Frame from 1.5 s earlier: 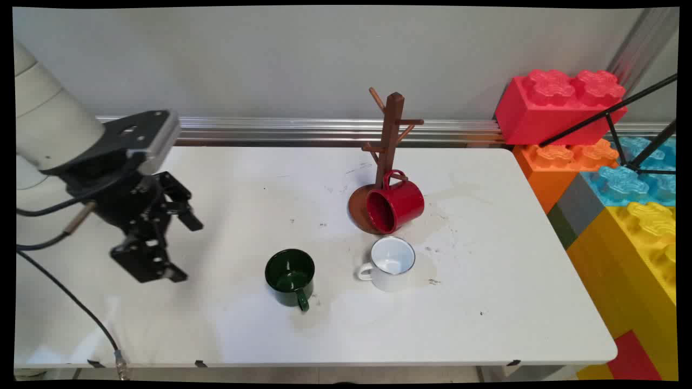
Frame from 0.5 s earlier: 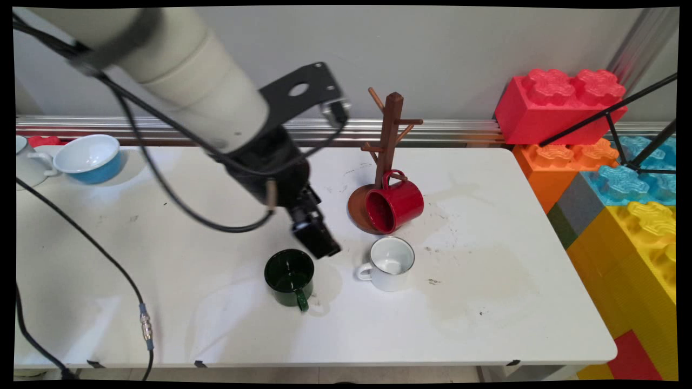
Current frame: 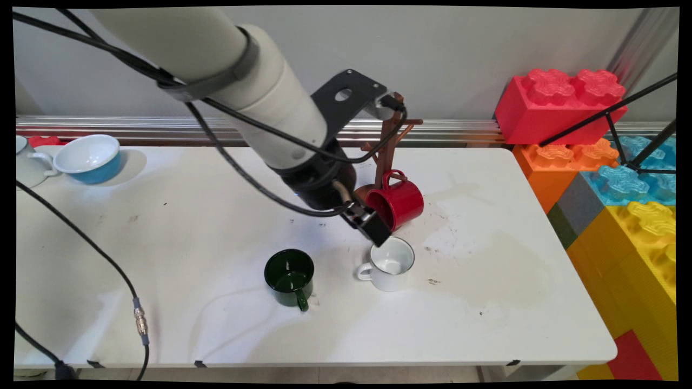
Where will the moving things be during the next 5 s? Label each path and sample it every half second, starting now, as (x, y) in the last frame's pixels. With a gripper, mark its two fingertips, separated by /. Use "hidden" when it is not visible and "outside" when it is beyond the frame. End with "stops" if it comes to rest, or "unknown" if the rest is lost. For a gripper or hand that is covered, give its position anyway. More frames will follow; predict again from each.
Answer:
black robot gripper: (385, 239)/(362, 196) (394, 236)/(371, 194) (403, 232)/(380, 192) (410, 230)/(387, 191) (414, 229)/(392, 190) (419, 227)/(396, 189) (421, 226)/(398, 188) (421, 224)/(398, 186) (421, 221)/(399, 185) (422, 218)/(400, 183) (420, 214)/(400, 186)

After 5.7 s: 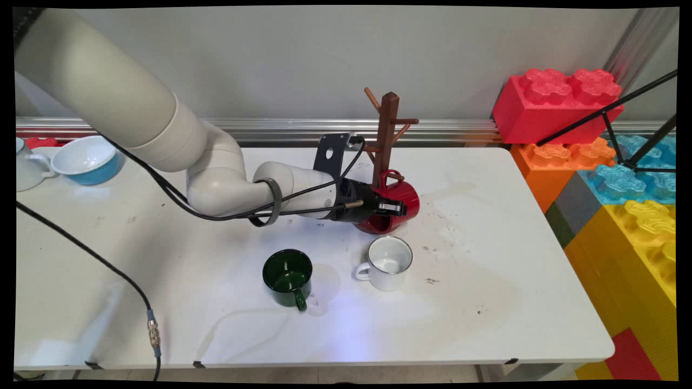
red mug: (391, 204) (396, 204) (401, 203) (409, 205) (422, 208) (433, 206) (438, 200) (442, 195) (427, 191) (393, 187) (350, 181)
black robot gripper: (407, 210)/(402, 203) (411, 209)/(406, 203) (415, 209)/(410, 202) (422, 210)/(418, 204) (436, 213)/(431, 206) (448, 211)/(442, 204) (454, 204)/(447, 198) (460, 197)/(453, 191) (445, 191)/(438, 186) (412, 187)/(406, 181) (370, 183)/(365, 178)

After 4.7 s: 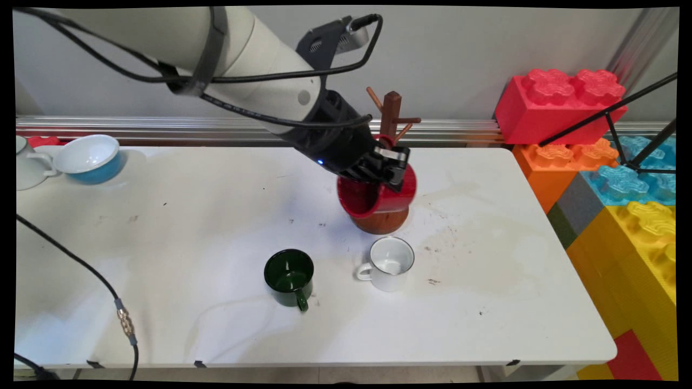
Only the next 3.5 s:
red mug: (377, 186) (327, 177) (288, 173) (272, 174) (265, 183) (263, 193) (268, 204) (273, 210)
black robot gripper: (397, 185)/(391, 179) (348, 182)/(343, 177) (307, 181)/(303, 175) (286, 187)/(282, 180) (275, 196)/(273, 190) (273, 208)/(271, 201) (277, 219)/(275, 213) (284, 231)/(275, 210)

